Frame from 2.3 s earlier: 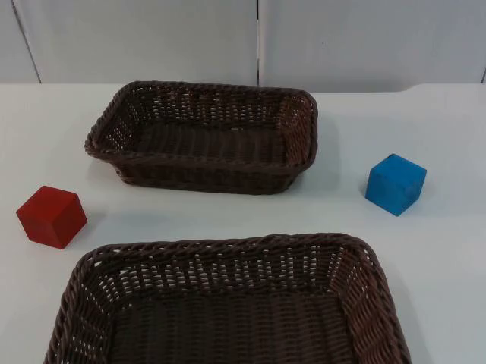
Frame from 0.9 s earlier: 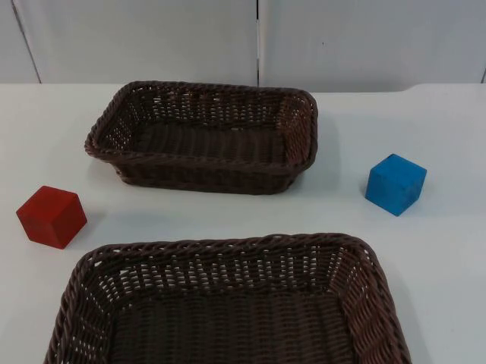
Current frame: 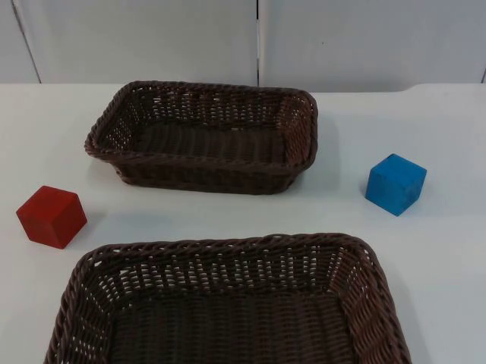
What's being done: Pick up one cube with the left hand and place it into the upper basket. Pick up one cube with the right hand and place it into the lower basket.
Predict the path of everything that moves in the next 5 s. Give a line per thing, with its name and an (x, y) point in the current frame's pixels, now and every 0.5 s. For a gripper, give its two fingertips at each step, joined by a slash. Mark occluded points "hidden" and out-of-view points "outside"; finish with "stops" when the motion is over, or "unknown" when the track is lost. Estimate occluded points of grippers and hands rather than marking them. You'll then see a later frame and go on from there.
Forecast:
red cube: (52, 217) (52, 217) (52, 217) (52, 217) (52, 217) (52, 217) (52, 217) (52, 217) (52, 217) (45, 219) (34, 190)
left gripper: outside outside outside (0, 89)/(3, 94) (0, 119)/(30, 124) (0, 145)/(57, 151) (0, 165)/(73, 172) (0, 189)/(80, 197) (7, 213)/(86, 222) (17, 222)/(76, 229) (17, 195)/(65, 200)

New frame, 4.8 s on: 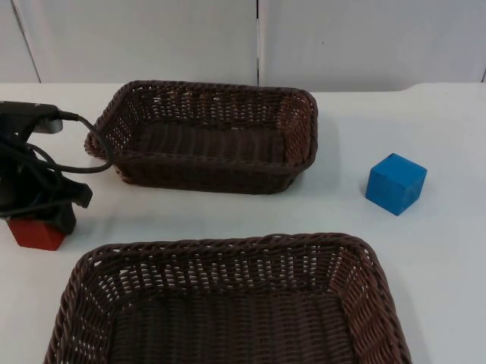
red cube: (40, 221) (27, 145) (16, 105) (18, 106) (33, 86) (106, 52) (150, 63) (183, 85) (196, 121) (200, 136) (202, 136)
left gripper: (23, 225)/(68, 231) (9, 149)/(59, 152) (0, 110)/(52, 112) (1, 111)/(54, 112) (16, 91)/(69, 93) (90, 55)/(139, 58) (134, 64)/(179, 68) (167, 85)/(209, 90) (179, 121)/(218, 127) (175, 133)/(231, 138) (169, 87)/(239, 89)

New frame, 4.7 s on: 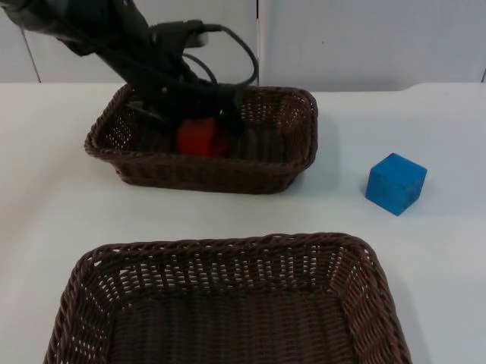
left gripper: (171, 130)/(239, 135) (168, 58)/(239, 59) (162, 14)/(237, 11) outside outside outside (19, 28)/(114, 28) (0, 67)/(74, 63) (0, 64)/(53, 61) (0, 73)/(51, 69) (0, 73)/(51, 69)

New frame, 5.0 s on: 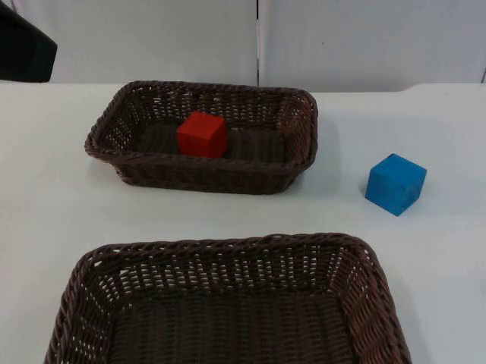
blue cube: (396, 184) (396, 184) (396, 184) (396, 184) (396, 184) (396, 184) (401, 183) (406, 182) (418, 159) (447, 78) (442, 67)
right gripper: outside outside outside outside (432, 202)/(484, 173) (383, 163)/(455, 137) (382, 171)/(442, 149) (382, 179)/(429, 161) (388, 163)/(426, 148) (411, 80)/(454, 65) (403, 68)/(448, 50)

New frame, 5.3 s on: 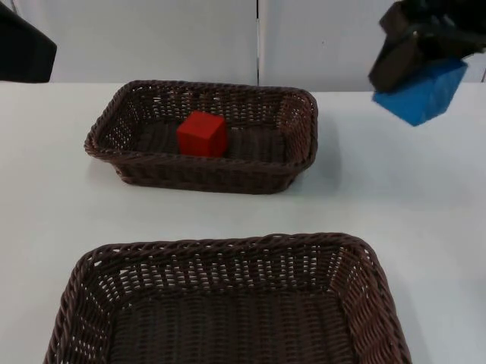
blue cube: (420, 83) (341, 140) (294, 190) (296, 229) (299, 268) (293, 294) (286, 315) (280, 333) stops
left gripper: (0, 73)/(51, 69) (0, 73)/(51, 69) (0, 74)/(51, 70) (0, 74)/(51, 70) (0, 74)/(51, 70) (0, 74)/(51, 71) (0, 74)/(51, 71) (0, 74)/(51, 71) (0, 70)/(46, 66) (0, 51)/(27, 46) outside
right gripper: (377, 87)/(424, 65) (296, 153)/(335, 121) (249, 207)/(284, 171) (255, 244)/(288, 210) (260, 281)/(292, 250) (257, 291)/(298, 254) (253, 295)/(305, 248) (249, 265)/(316, 210) (257, 112)/(347, 58) (310, 17)/(398, 0) (419, 9)/(453, 0)

